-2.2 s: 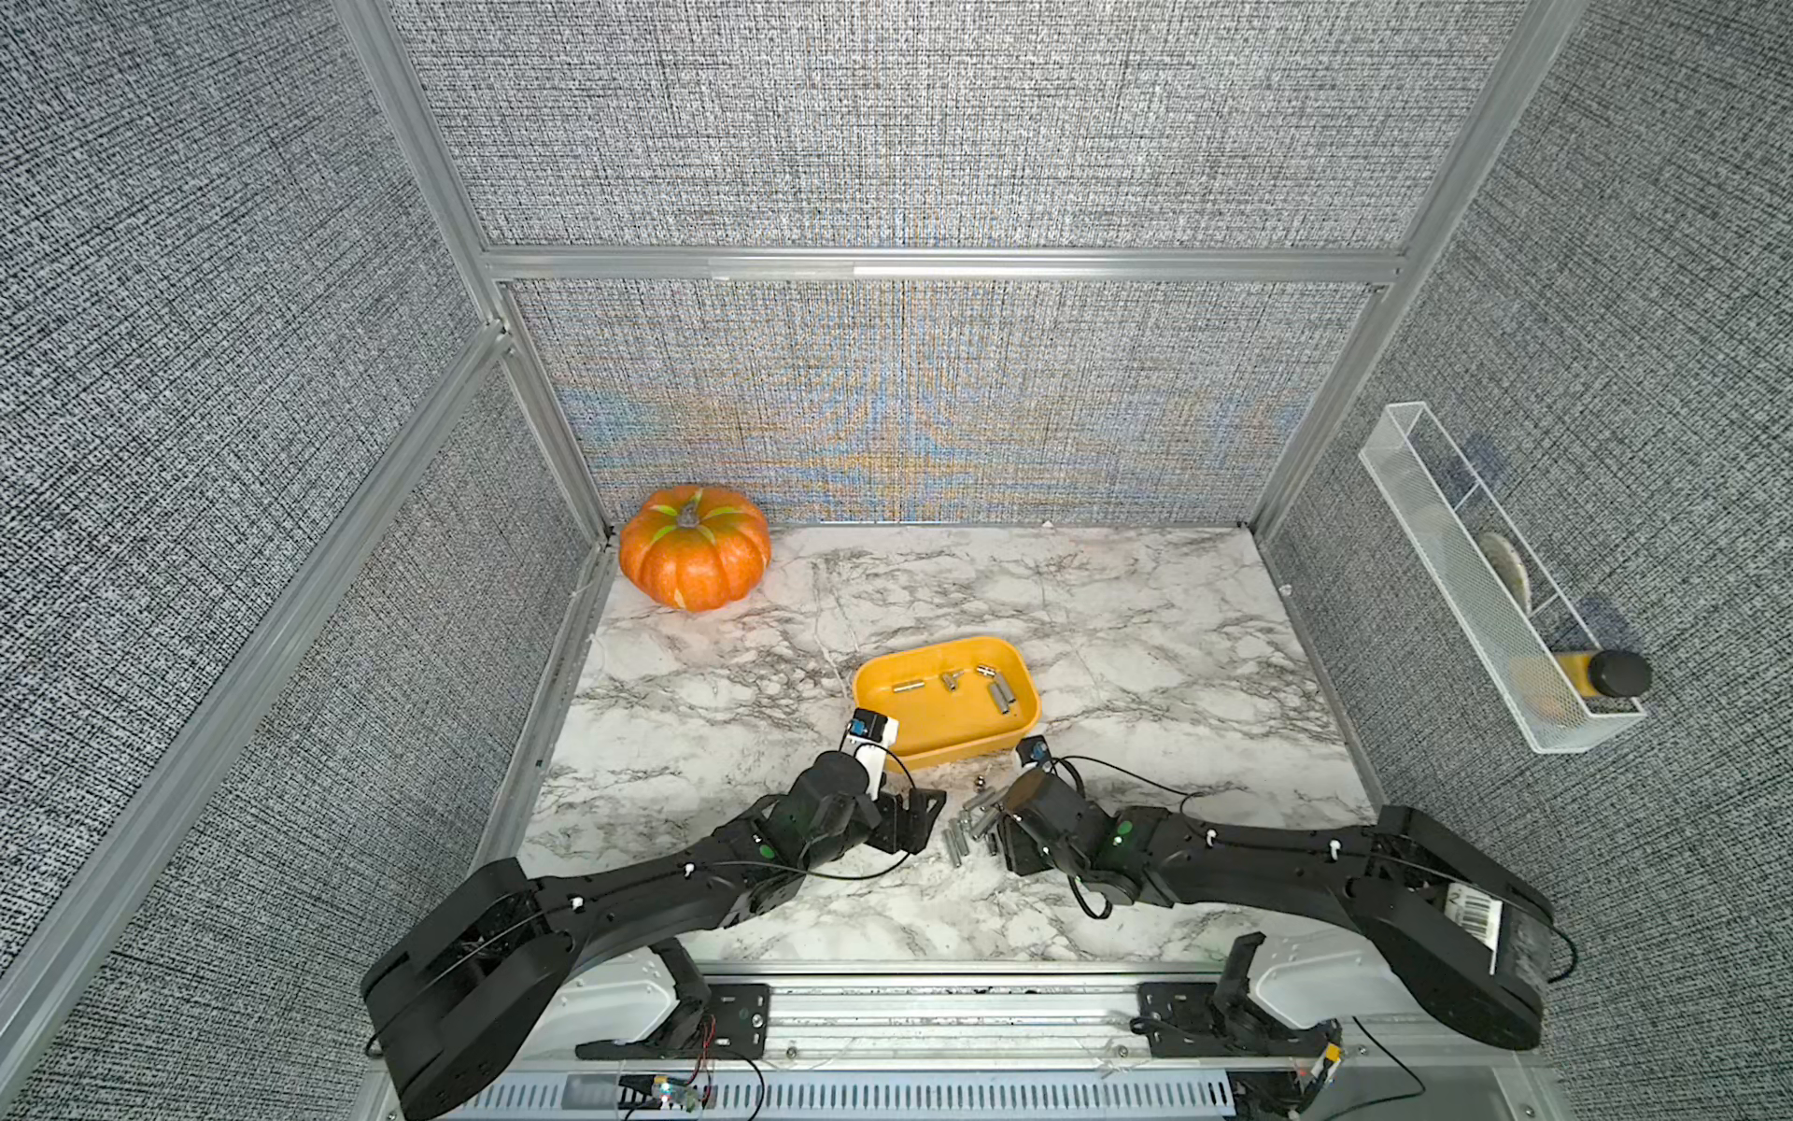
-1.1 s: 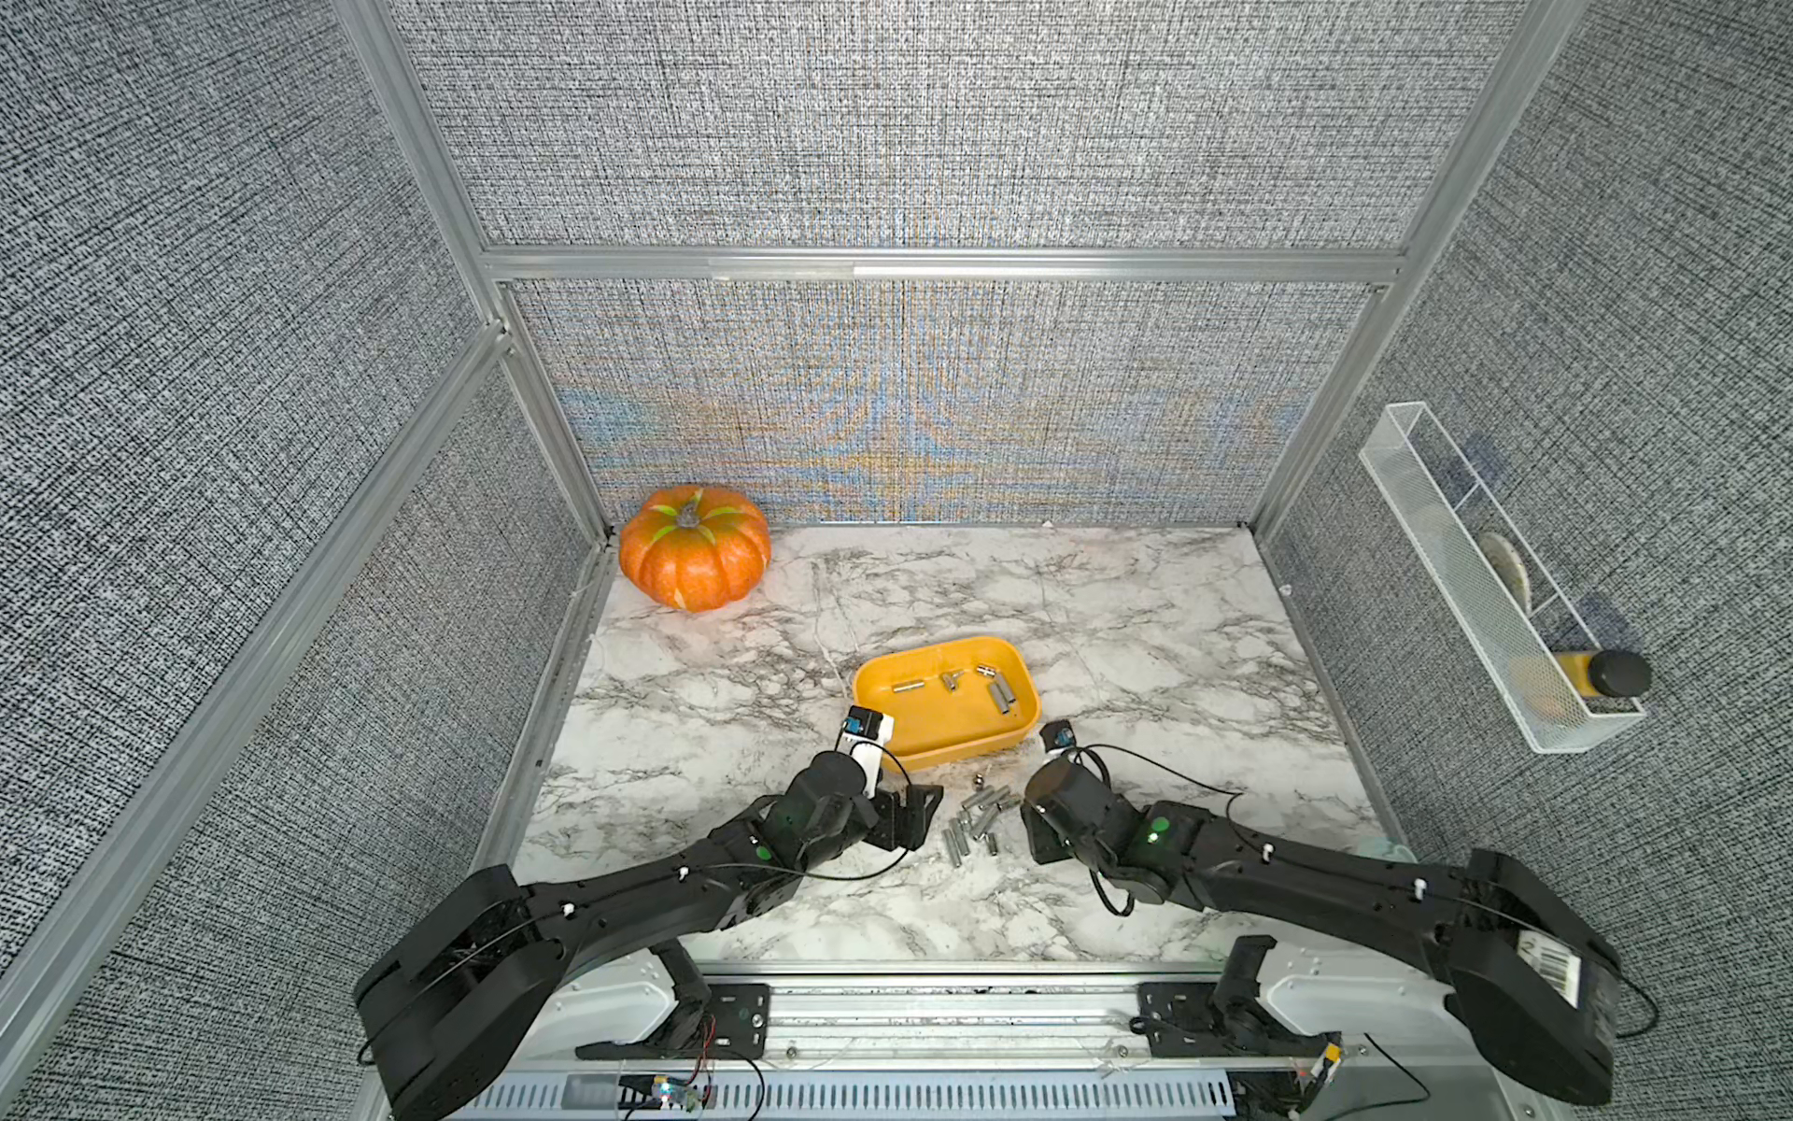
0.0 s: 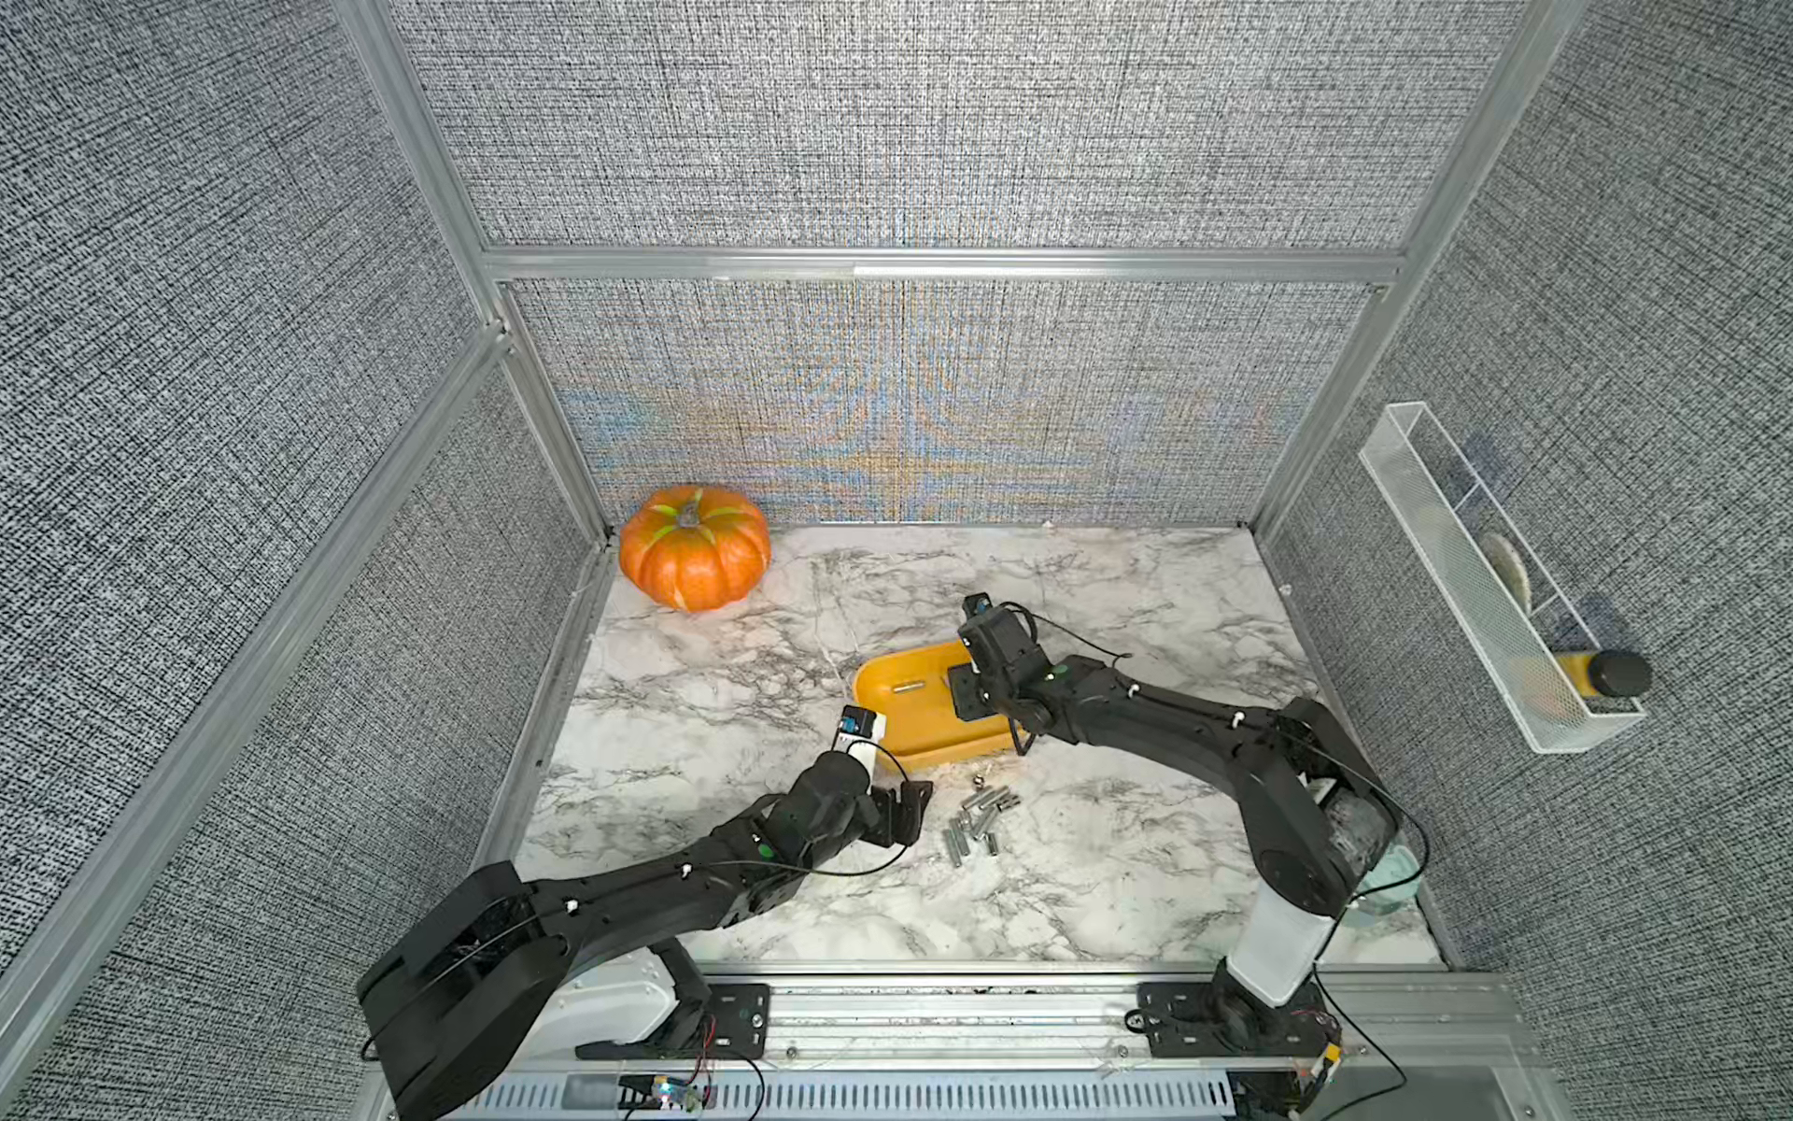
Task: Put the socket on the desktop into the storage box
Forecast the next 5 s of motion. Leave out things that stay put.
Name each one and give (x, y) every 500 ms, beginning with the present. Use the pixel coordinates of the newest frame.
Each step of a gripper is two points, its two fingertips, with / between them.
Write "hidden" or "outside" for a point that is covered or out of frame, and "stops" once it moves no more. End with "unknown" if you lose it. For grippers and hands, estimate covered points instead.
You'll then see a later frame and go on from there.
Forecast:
short silver socket: (992, 844) (992, 844) hidden hidden hidden hidden hidden hidden hidden (936, 684) (933, 684)
robot's right gripper: (953, 682)/(989, 674) (967, 748)/(1007, 735) (985, 861)/(1008, 855) (987, 848)/(1005, 845) (986, 850)/(1002, 846) (994, 847)/(1001, 845) (1037, 768)/(1046, 767) (954, 672)/(962, 670) (946, 680)/(973, 673) (995, 758)/(1029, 748) (1002, 826)/(1041, 817)

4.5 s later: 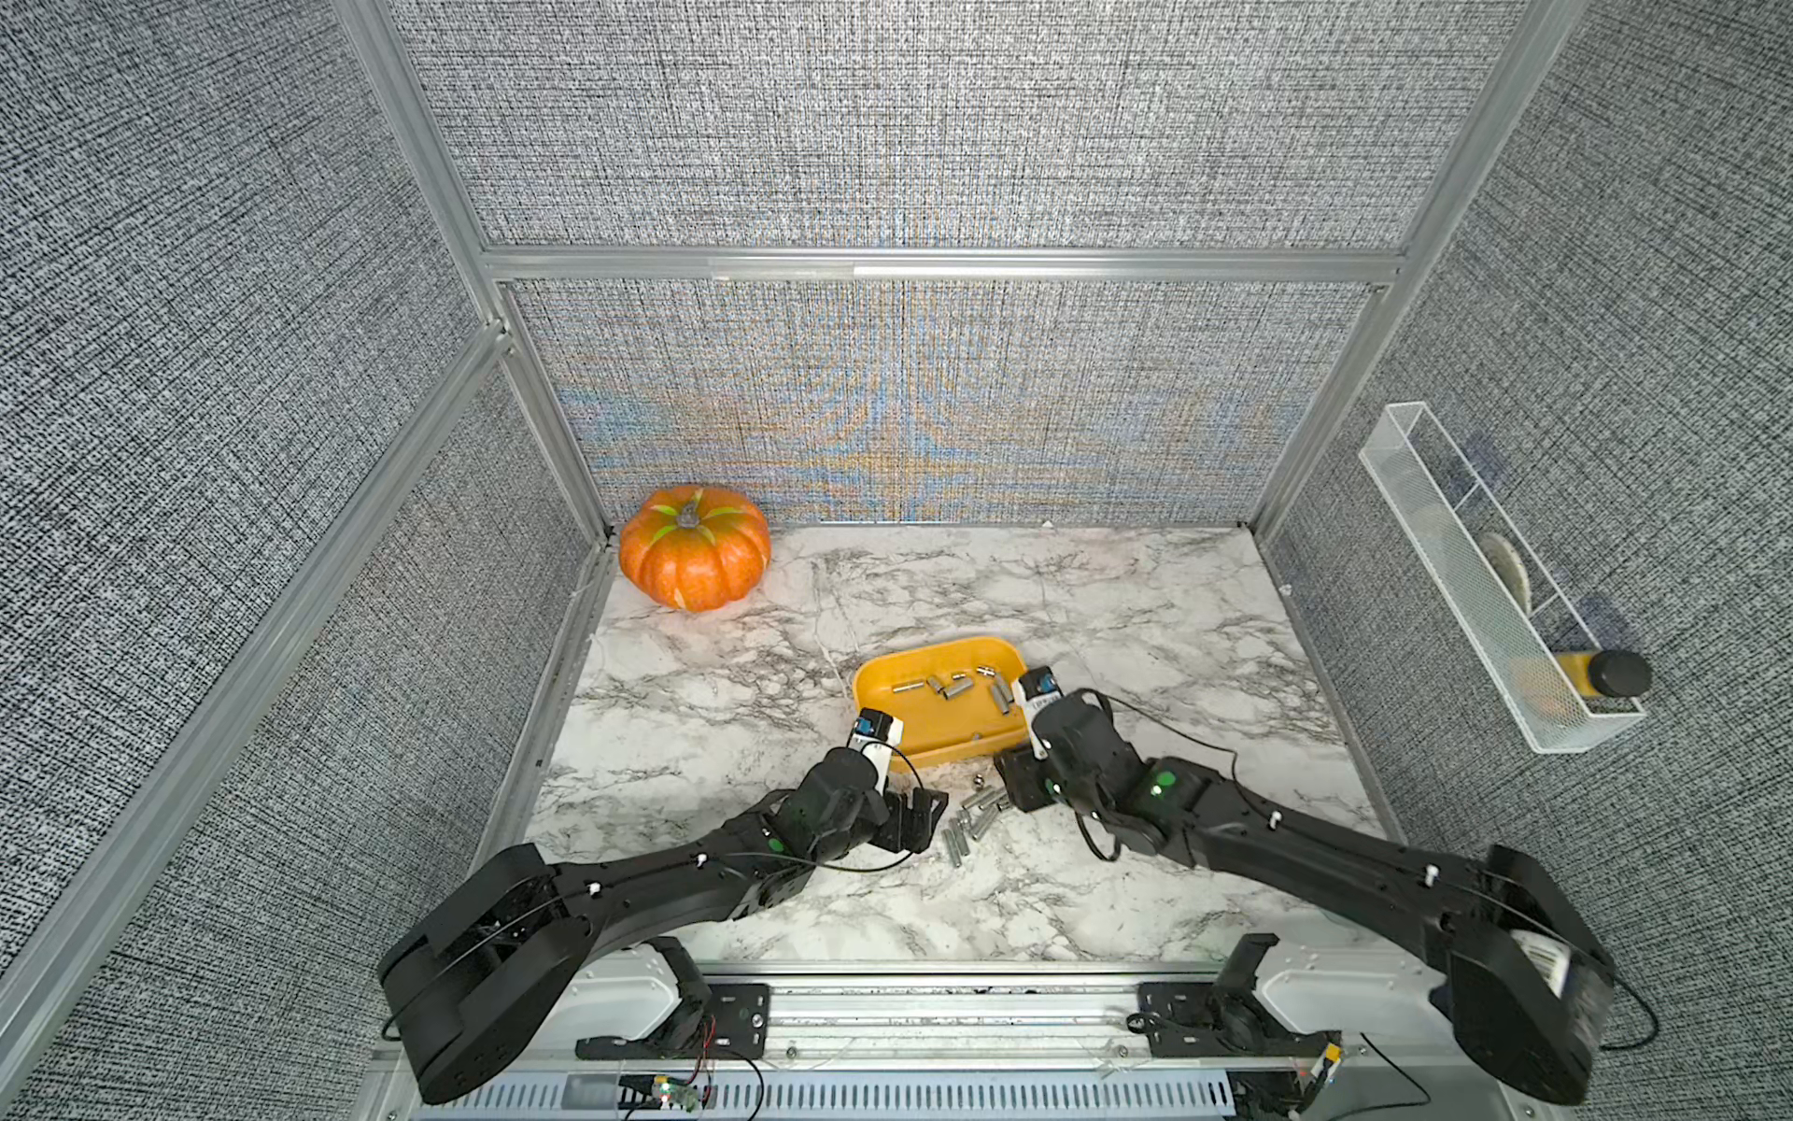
short silver socket: (1006, 804) (1006, 804) hidden hidden hidden hidden hidden hidden (965, 728) (955, 740) hidden
robot's left gripper: (889, 782)/(946, 799) (893, 786)/(949, 805) (894, 787)/(950, 805) (894, 787)/(950, 805) (894, 788)/(951, 806) (884, 776)/(943, 793) (877, 773)/(937, 790) (881, 774)/(940, 793) (964, 810)/(1006, 837) (990, 816)/(1011, 829) (979, 814)/(997, 825)
robot's right gripper: (995, 758)/(1029, 748) (1002, 826)/(1041, 817) (997, 817)/(1026, 811) (998, 804)/(1026, 799) (1005, 805)/(1025, 801) (1030, 753)/(1052, 751) (953, 678)/(973, 673) (945, 682)/(981, 674) (1050, 695)/(1084, 695) (1099, 735)/(1128, 741) (1103, 732)/(1132, 739)

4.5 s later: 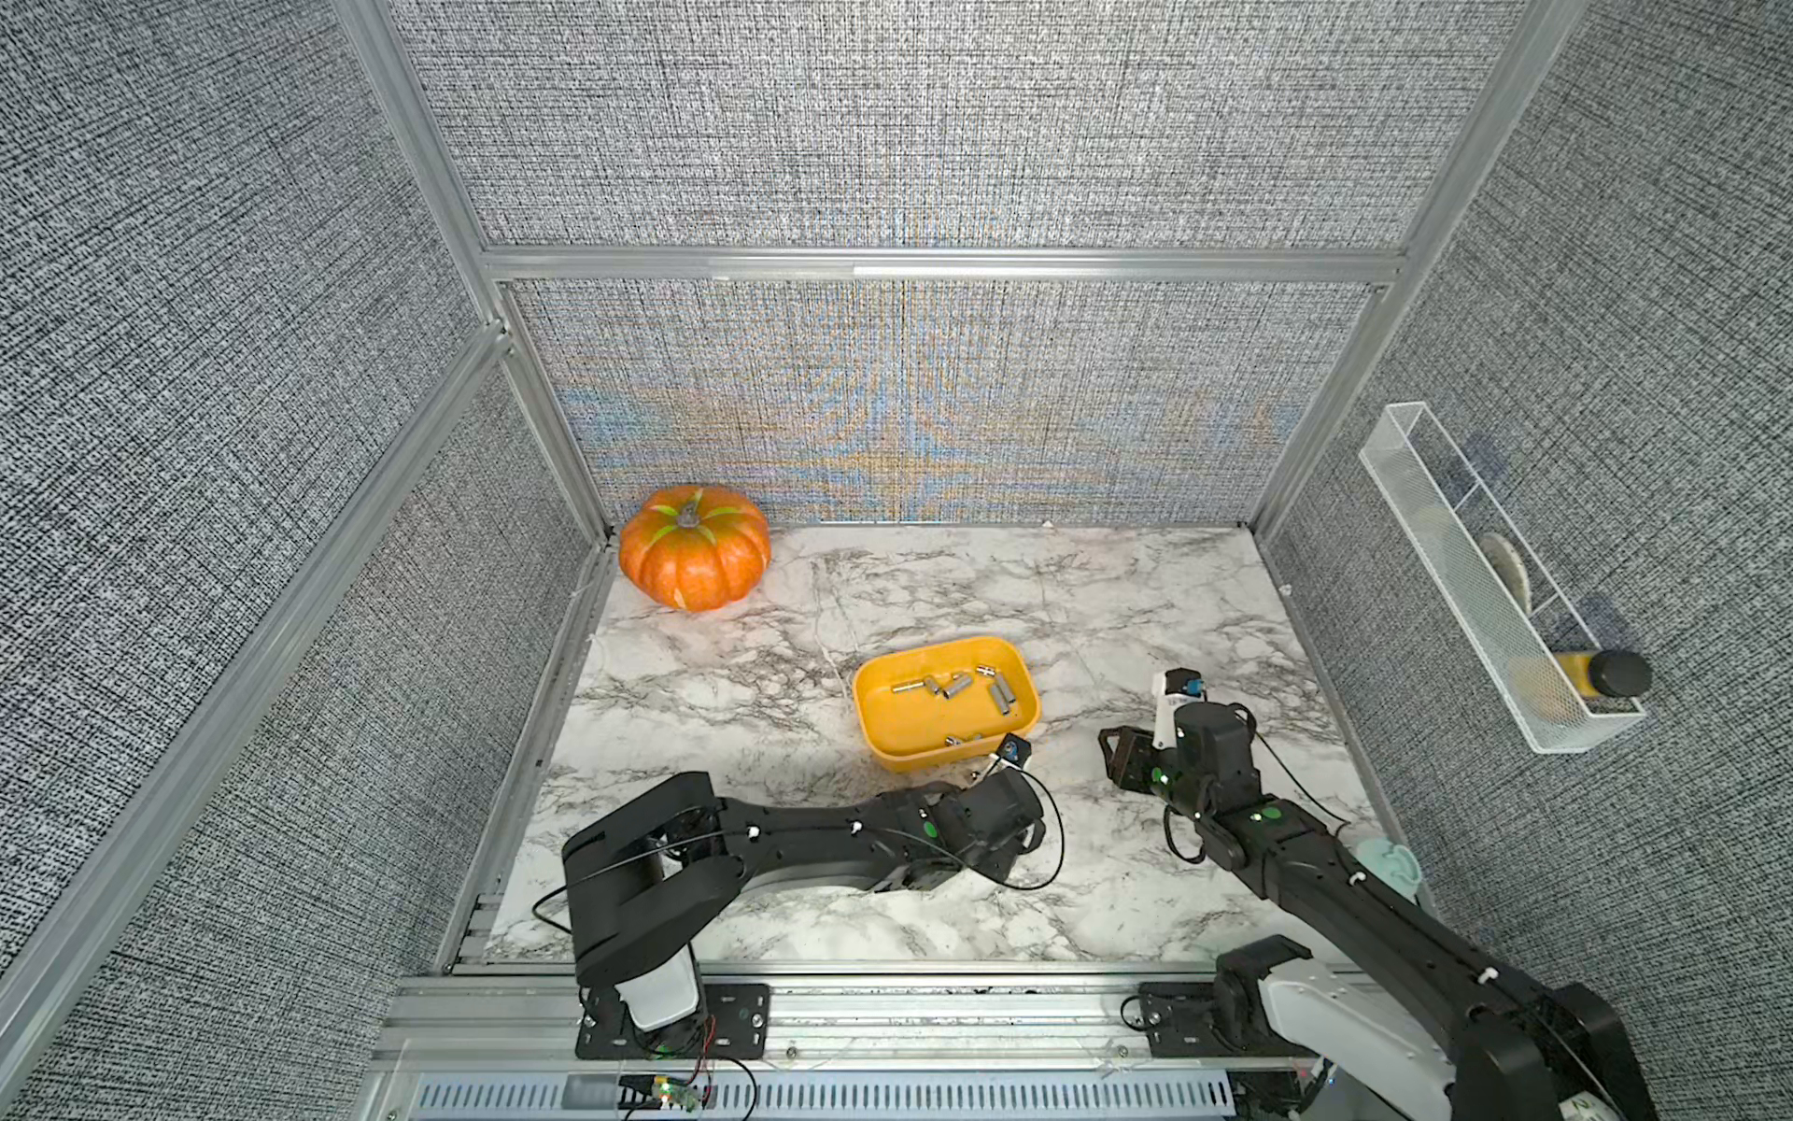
robot's left gripper: (990, 816)/(1011, 829) (979, 814)/(997, 825) (979, 820)/(995, 830) (988, 824)/(1001, 832) (995, 825)/(1006, 832) (1010, 809)/(1022, 817) (950, 689)/(963, 692) (917, 690)/(941, 692) (900, 691)/(945, 698) (889, 774)/(936, 795) (893, 765)/(940, 786)
robot's right gripper: (1099, 735)/(1128, 741) (1103, 732)/(1132, 739) (1103, 731)/(1132, 738) (1104, 731)/(1133, 738) (1104, 732)/(1132, 738) (1103, 732)/(1132, 738) (1076, 741)/(1105, 743) (1036, 747)/(1070, 740) (992, 801)/(1032, 781) (979, 818)/(1020, 797) (977, 810)/(1016, 793)

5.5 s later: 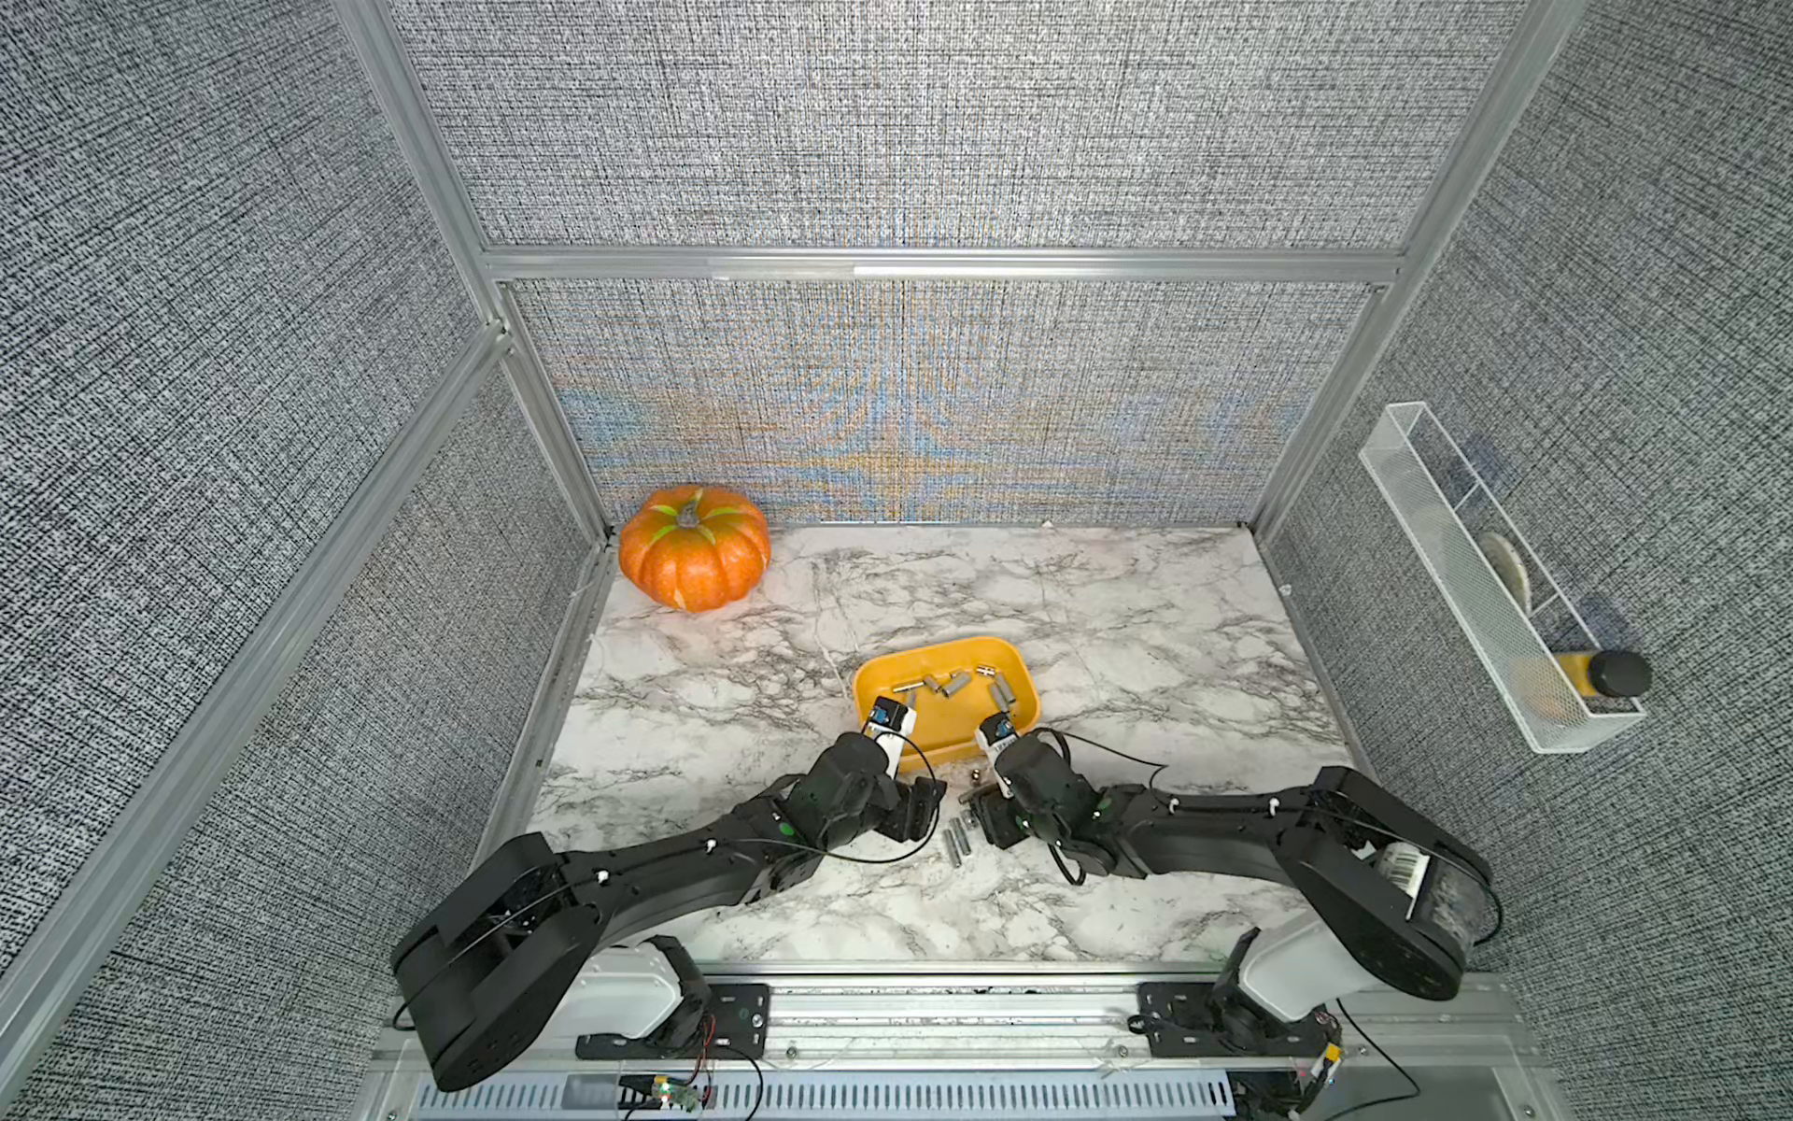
long silver socket: (989, 796) (989, 796) hidden hidden hidden (950, 703) stops
robot's left gripper: (897, 769)/(944, 788) (893, 766)/(940, 784) (888, 765)/(936, 782) (873, 762)/(923, 775) (863, 760)/(915, 773) (855, 761)/(912, 776) (868, 769)/(922, 786) stops
robot's right gripper: (971, 804)/(1005, 788) (977, 801)/(1005, 789) (990, 803)/(1020, 790) (977, 719)/(1009, 711) (935, 686)/(967, 678) (940, 717)/(984, 705) (971, 831)/(995, 825) (964, 820)/(983, 816) (963, 821)/(980, 817) (963, 822)/(978, 818) (983, 808)/(994, 805)

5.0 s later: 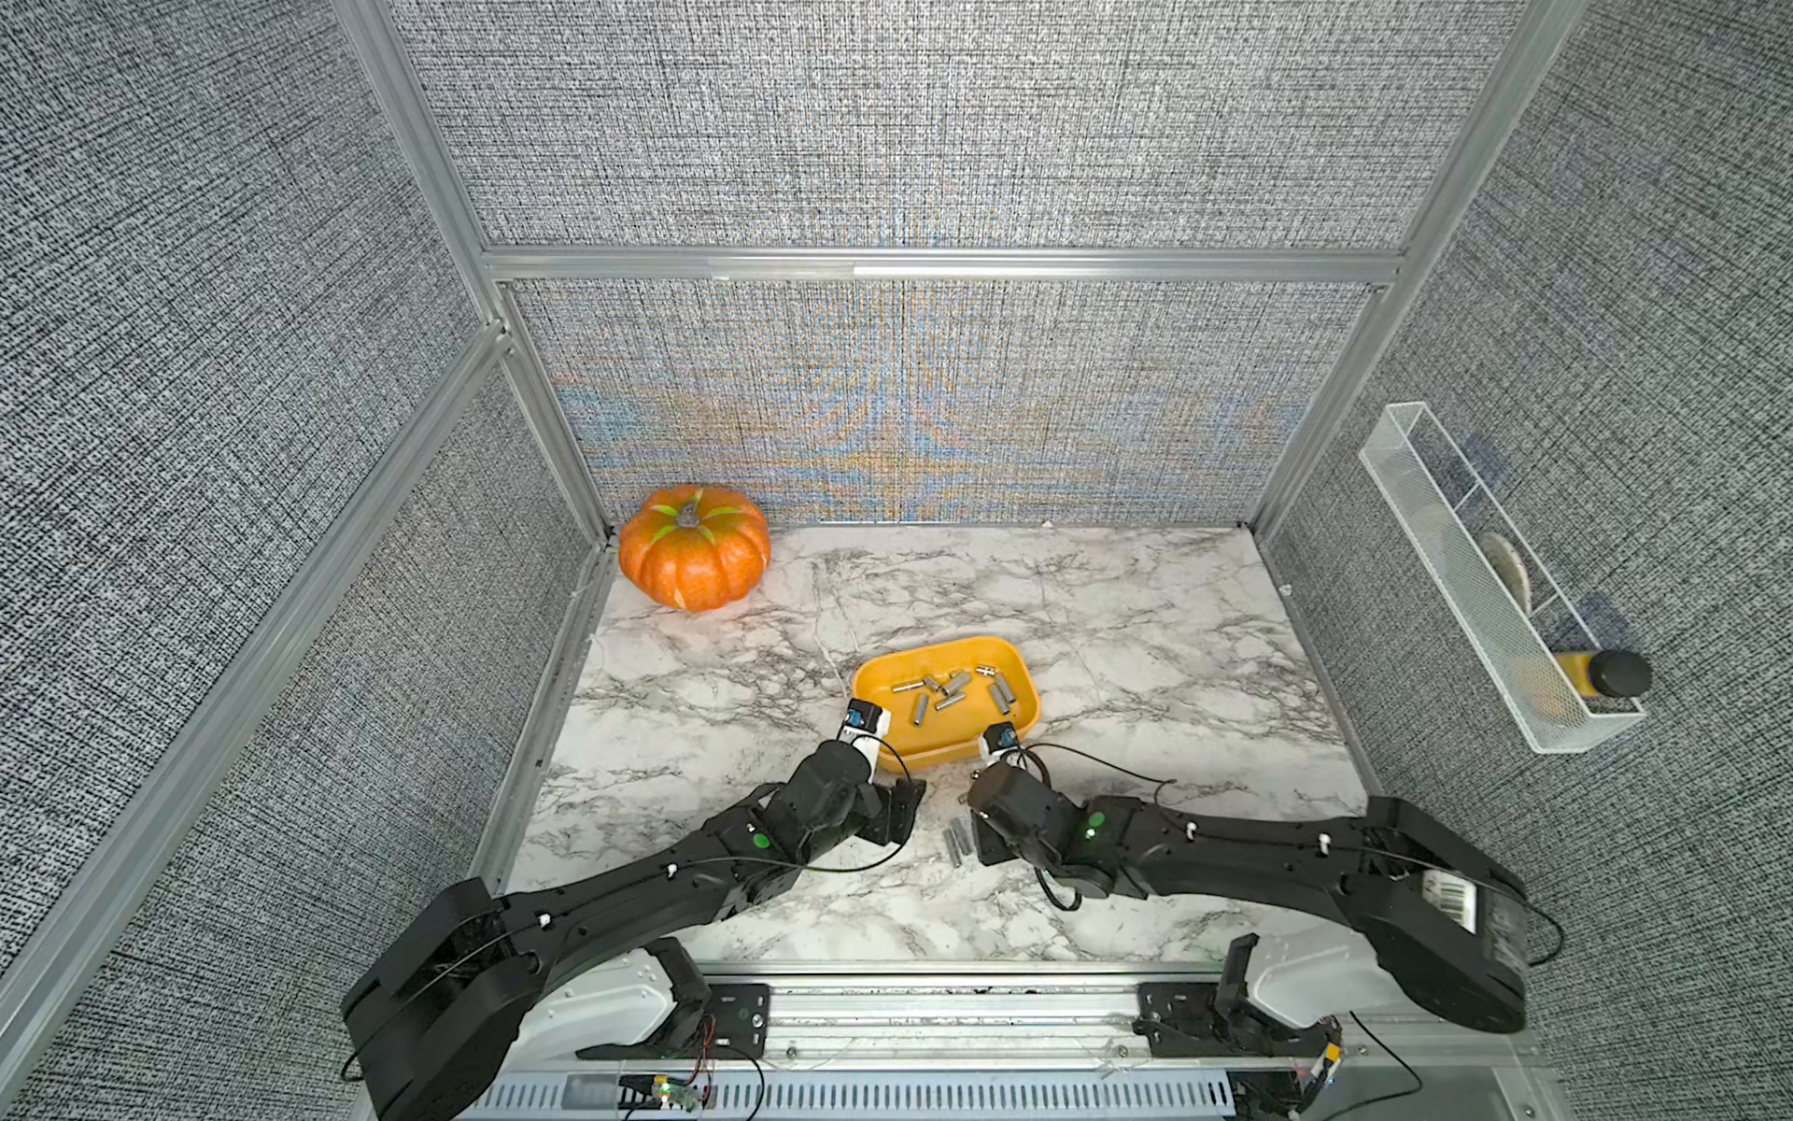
robot's right gripper: (979, 811)/(991, 808) (977, 698)/(988, 696) (939, 674)/(961, 671) (949, 725)/(979, 717) (964, 836)/(985, 829) (959, 839)/(973, 834) (959, 840)/(972, 836) (982, 824)/(987, 823) (1012, 696)/(1018, 696) (944, 668)/(954, 667) (952, 688)/(976, 684)

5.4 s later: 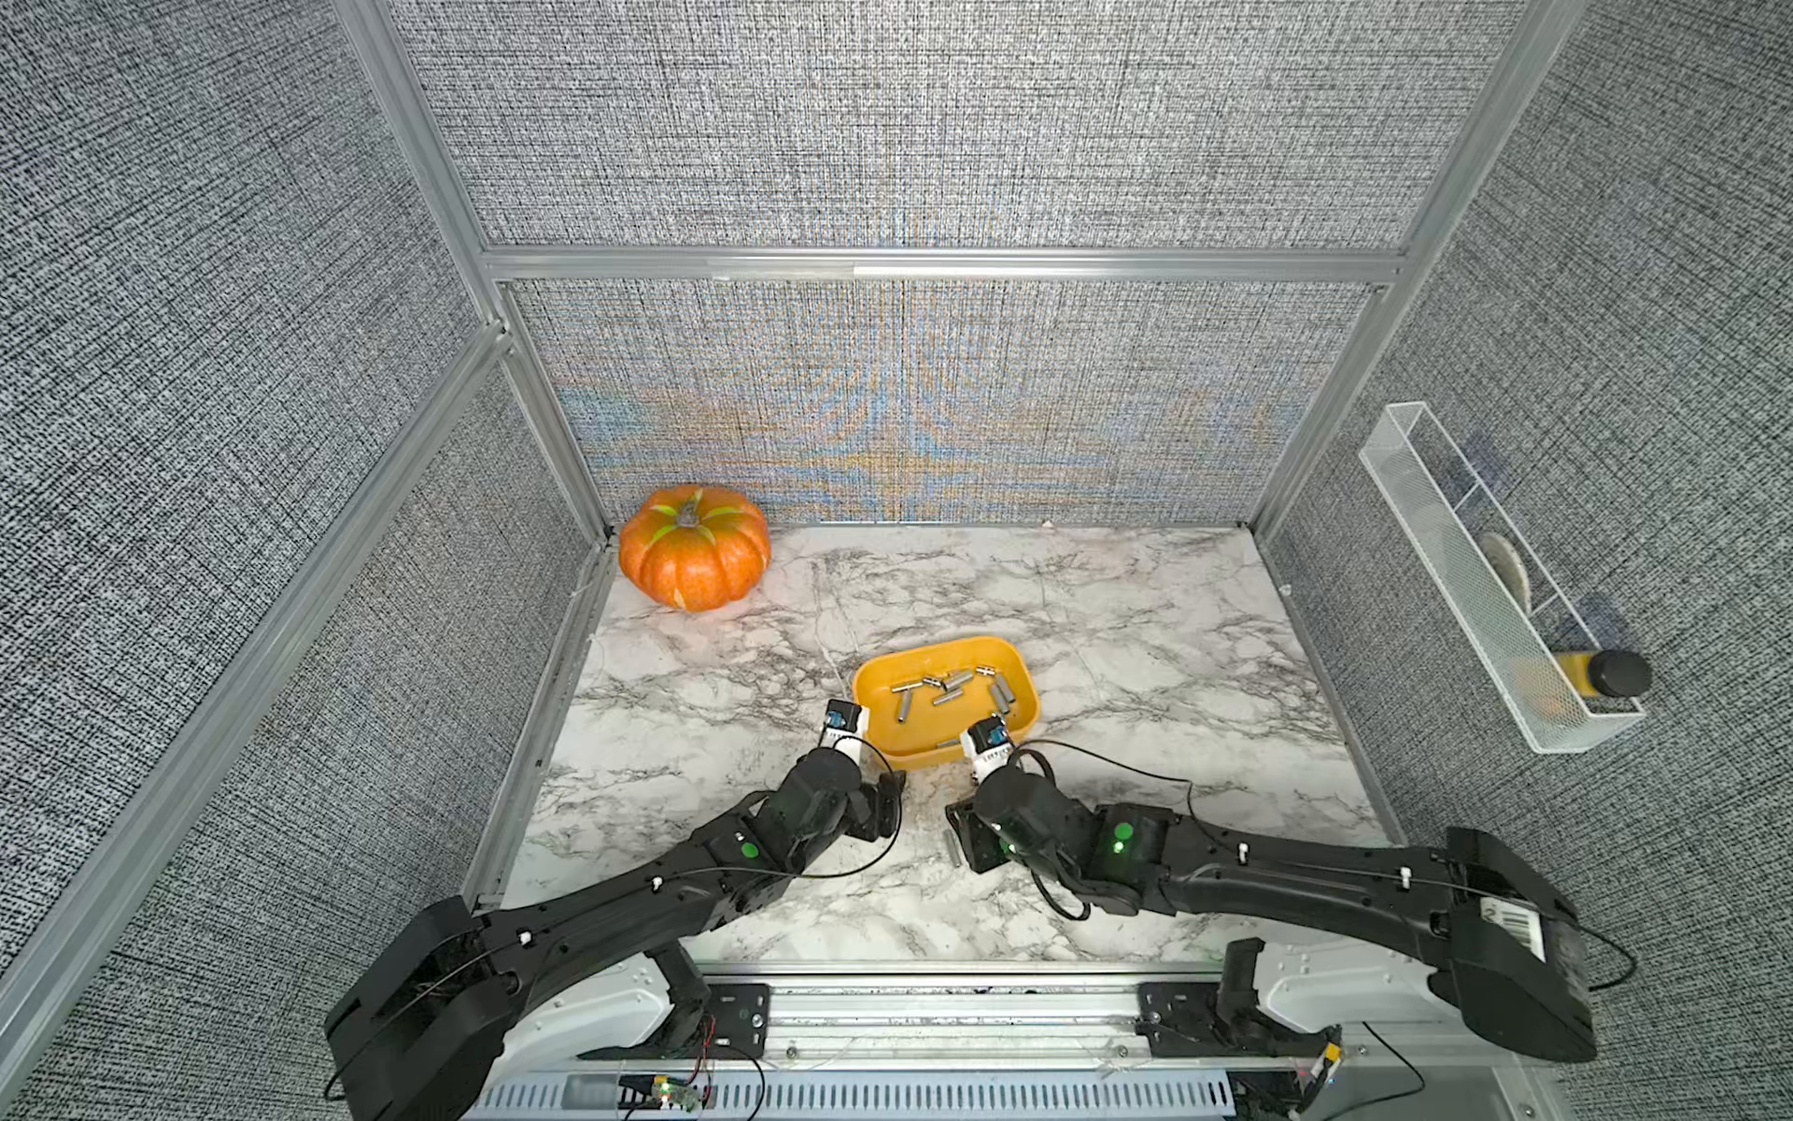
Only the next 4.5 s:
long silver socket: (950, 846) hidden hidden hidden hidden hidden (992, 729) (975, 741) (972, 743) hidden
robot's right gripper: (947, 811)/(975, 800) (920, 847)/(949, 835) (944, 854)/(965, 846) (958, 851)/(964, 849) (1028, 711)/(1035, 711) (962, 666)/(969, 665) (959, 669)/(980, 665) (981, 779)/(1003, 772) (970, 778)/(992, 773) (962, 774)/(979, 770)

